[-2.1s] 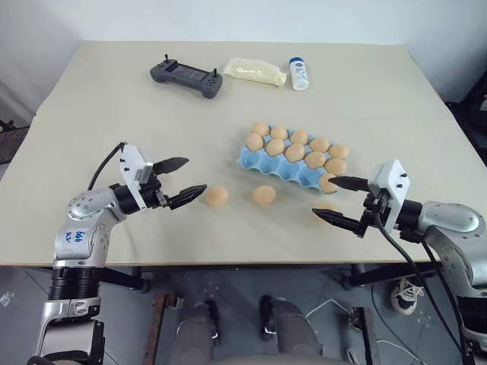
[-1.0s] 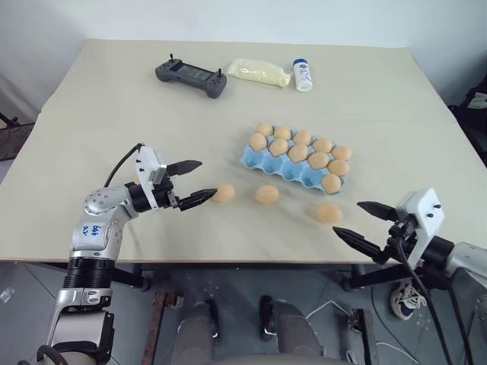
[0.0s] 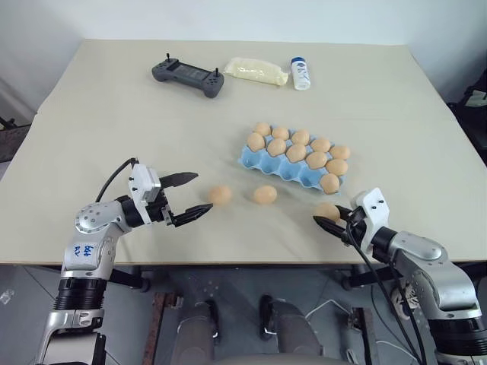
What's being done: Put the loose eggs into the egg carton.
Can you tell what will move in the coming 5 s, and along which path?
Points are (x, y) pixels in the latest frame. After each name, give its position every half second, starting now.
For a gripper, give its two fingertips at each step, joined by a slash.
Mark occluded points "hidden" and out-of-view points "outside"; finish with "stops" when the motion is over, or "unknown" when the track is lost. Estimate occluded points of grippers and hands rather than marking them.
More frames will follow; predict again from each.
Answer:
brown egg: (326, 213) (319, 201) (310, 187) (301, 172) (301, 174) (298, 176) (296, 177) hidden (290, 174) stops
brown egg: (265, 195) (262, 194) (259, 193) (256, 192) (255, 195) (253, 197) (250, 199) (247, 198) (244, 198) (244, 200) (251, 184)
brown egg: (220, 195) (217, 195) (214, 194) (212, 194) (211, 196) (208, 199) (205, 201) (202, 201) stops
left gripper: (199, 175)/(213, 205) (198, 173)/(213, 203) (197, 173)/(214, 202) (196, 172)/(214, 201) (192, 172)/(210, 200) (186, 173)/(204, 201) (181, 175)/(200, 203) (178, 177)/(198, 205) (177, 176)/(197, 205) (178, 175)/(198, 203) (179, 174)/(199, 201)
right gripper: (333, 205)/(313, 217) (326, 190)/(306, 204) (318, 171)/(296, 188) (310, 152)/(287, 173) (303, 159)/(282, 184) (288, 171)/(271, 198) (273, 181)/(259, 209) (255, 182)/(243, 211) (243, 180)/(231, 208) (239, 189)/(232, 206) (247, 174)/(238, 189)

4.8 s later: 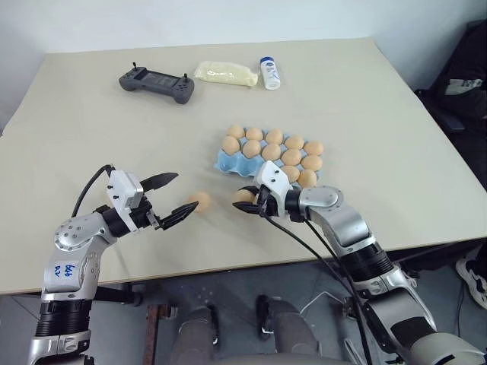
brown egg: (289, 174) hidden hidden (287, 175) (288, 176) hidden (312, 176) (307, 175) (306, 175) stops
brown egg: (244, 198) (260, 162) (267, 168) (267, 170) (268, 170) (289, 169) (291, 169) (286, 169) stops
brown egg: (199, 202) (199, 202) (199, 202) (199, 202) (201, 201) (219, 195) (219, 196) (215, 196) stops
brown egg: hidden (117, 196) (117, 196) (116, 196) (120, 196) (143, 181) (144, 181) (139, 183) stops
left gripper: (179, 174)/(199, 202) (180, 173)/(200, 201) (181, 170)/(201, 198) (180, 172)/(201, 199) (180, 171)/(202, 199) (177, 172)/(200, 198) (166, 158)/(194, 182) (135, 179)/(169, 194) (141, 207)/(174, 219) (170, 185)/(202, 199) (197, 183)/(225, 197)
right gripper: (238, 189)/(232, 204) (260, 151)/(248, 167) (267, 144)/(250, 168) (273, 137)/(253, 159) (278, 138)/(256, 158) (279, 140)/(258, 159) (302, 144)/(282, 166) (314, 168)/(300, 197) (310, 175)/(303, 207) (307, 171)/(301, 203) (308, 172)/(300, 205)

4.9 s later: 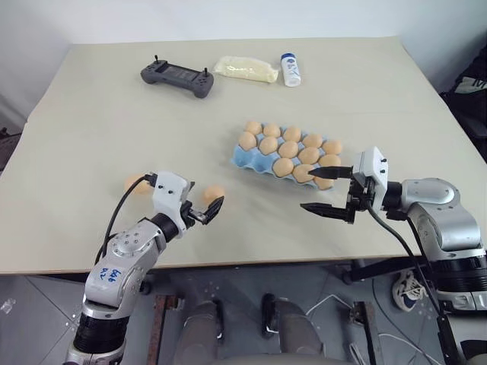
brown egg: (304, 173) (304, 173) (305, 172) (305, 172) (305, 172) (304, 172) (302, 170) (300, 170) (296, 170) (292, 170) (291, 170)
brown egg: (283, 167) (283, 167) (284, 166) (284, 166) (284, 166) (283, 166) (281, 165) (279, 164) (275, 164) (271, 164) (270, 165)
brown egg: (214, 195) (215, 198) (239, 173) (261, 150) (268, 146) (265, 156) (261, 161) (259, 160) (255, 161) (251, 161) (249, 161)
brown egg: (138, 184) (137, 184) (138, 184) (139, 183) (139, 184) (137, 185) (132, 186) (132, 186) (130, 187) (126, 189) (122, 190)
left gripper: (195, 182)/(224, 196) (205, 188)/(229, 200) (228, 164)/(251, 175) (250, 142)/(270, 152) (258, 140)/(278, 149) (258, 138)/(282, 152) (211, 162)/(239, 178) (136, 191)/(169, 201) (92, 183)/(130, 186) (92, 170)/(131, 171) (106, 185)/(135, 184)
right gripper: (307, 173)/(300, 205) (308, 172)/(300, 205) (312, 167)/(302, 200) (317, 166)/(304, 199) (319, 168)/(306, 200) (319, 168)/(305, 199) (318, 165)/(305, 197) (317, 163)/(305, 195) (314, 162)/(302, 194) stops

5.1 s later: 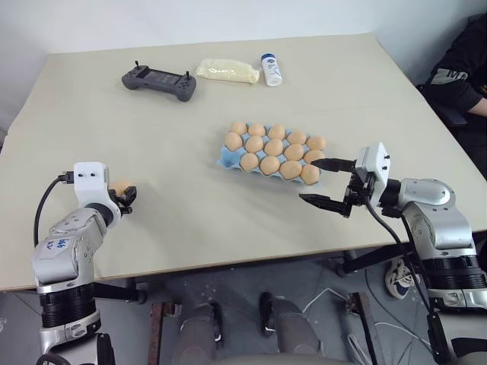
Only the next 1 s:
brown egg: (121, 190) (157, 144) (218, 142)
left gripper: (108, 188)/(134, 186) (146, 140)/(174, 143) (209, 134)/(232, 145)

